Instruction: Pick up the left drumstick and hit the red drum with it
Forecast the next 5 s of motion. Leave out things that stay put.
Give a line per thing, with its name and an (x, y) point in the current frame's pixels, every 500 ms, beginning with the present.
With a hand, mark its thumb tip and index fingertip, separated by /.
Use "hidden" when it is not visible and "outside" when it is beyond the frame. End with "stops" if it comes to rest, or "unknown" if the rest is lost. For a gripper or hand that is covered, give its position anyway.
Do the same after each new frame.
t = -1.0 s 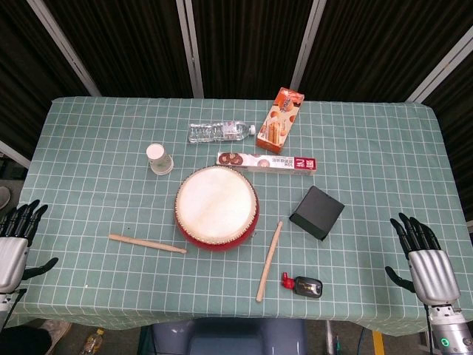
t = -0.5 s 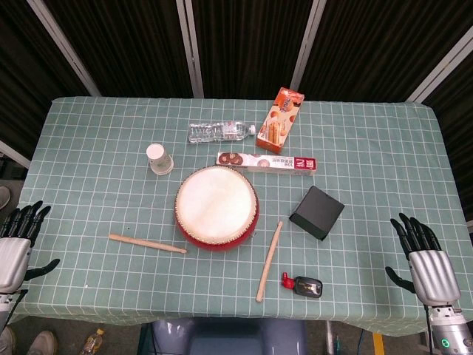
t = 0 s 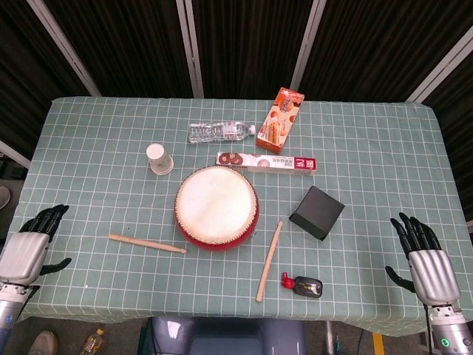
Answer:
wooden drumstick: (147, 243) (147, 243) (147, 243) (147, 244) (148, 245) (153, 243) (146, 226) (169, 180) (163, 197) (163, 186) (183, 175)
left robot hand: (71, 259)/(69, 206) (104, 249)/(106, 229) (121, 245)/(123, 232) (129, 242)/(131, 233) (132, 242)/(135, 235) (135, 240)/(136, 234) (123, 224)/(125, 217) (146, 182)/(146, 174) (143, 201)/(144, 192) (143, 191)/(142, 183) (160, 175)/(159, 166)

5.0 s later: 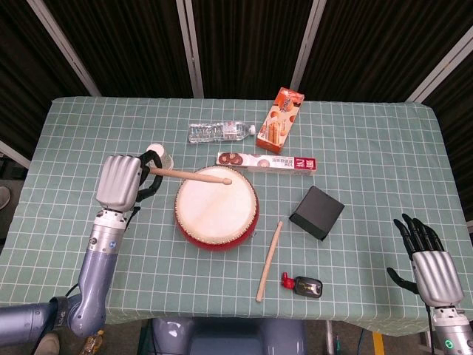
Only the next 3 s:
wooden drumstick: (183, 175) (143, 212) (147, 213) (143, 233) (150, 242) (160, 240) (161, 237)
left robot hand: (160, 175)/(159, 166) (130, 215)/(130, 207) (131, 213)/(131, 205) (125, 230)/(126, 222) (126, 239)/(132, 227) (121, 241)/(130, 208) (109, 243)/(117, 194)

